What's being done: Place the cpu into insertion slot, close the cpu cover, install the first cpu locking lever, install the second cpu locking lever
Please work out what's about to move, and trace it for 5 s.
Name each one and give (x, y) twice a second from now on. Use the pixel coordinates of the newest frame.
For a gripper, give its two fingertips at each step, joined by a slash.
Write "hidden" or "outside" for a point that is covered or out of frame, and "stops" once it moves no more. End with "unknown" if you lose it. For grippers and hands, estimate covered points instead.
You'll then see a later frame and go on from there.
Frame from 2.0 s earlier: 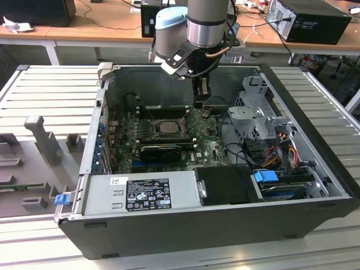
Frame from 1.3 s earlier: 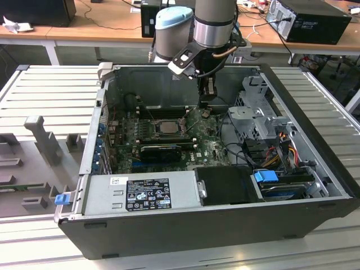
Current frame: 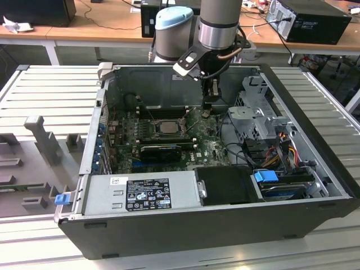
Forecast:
gripper: (206, 110)/(206, 110) (206, 111)/(206, 111) (206, 113)/(206, 113) (206, 116)/(206, 116) (206, 116)/(206, 116) (205, 117)/(205, 117) (204, 117)/(204, 117) (202, 117)/(202, 117) stops

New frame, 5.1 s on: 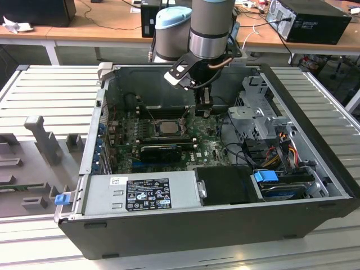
metal CPU socket cover: (187, 119) (187, 118) (186, 118) (186, 118) (185, 118) (184, 118) (182, 118) (173, 125) (169, 128) stops
gripper: (200, 117)/(200, 117) (199, 117)/(199, 117) (198, 117)/(198, 117) (196, 117)/(196, 117) (194, 117)/(194, 117) (192, 117)/(192, 117) (189, 117)/(189, 117) (187, 117)/(187, 117) (184, 118)/(184, 117) (182, 118)/(182, 118) (181, 118)/(181, 118)

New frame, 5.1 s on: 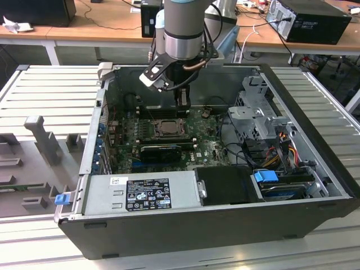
gripper: (180, 118)/(180, 118) (179, 121)/(179, 121) (175, 124)/(175, 123) (170, 124)/(170, 124) (169, 124)/(169, 124) (169, 122)/(169, 122) (169, 121)/(169, 120) (169, 119)/(169, 119) stops

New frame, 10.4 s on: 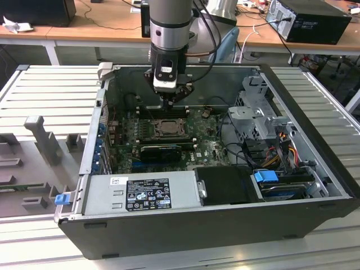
gripper: (167, 112)/(167, 111) (167, 111)/(167, 111) (167, 111)/(167, 111) (166, 111)/(166, 111) (166, 111)/(166, 111) (165, 112)/(165, 112) (163, 112)/(163, 112) (161, 112)/(160, 112) (154, 112)/(154, 112) (145, 113)/(144, 113) (138, 112)/(138, 112)

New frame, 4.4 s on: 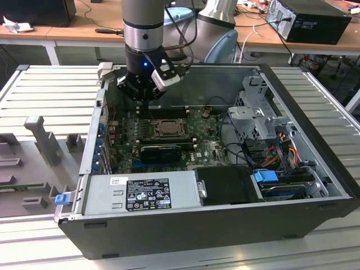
thin metal CPU locking lever: (148, 111) (148, 111) (148, 111) (148, 110) (152, 110) (155, 109) (162, 113) (166, 115) stops
gripper: (148, 113)/(147, 113) (139, 112)/(139, 112) (138, 109)/(138, 109) (141, 107)/(140, 107) (146, 106)/(146, 106) (152, 105)/(151, 105) (158, 105)/(157, 105) (161, 107)/(160, 107) (165, 109)/(165, 109) (166, 110)/(166, 110) (167, 112)/(167, 112)

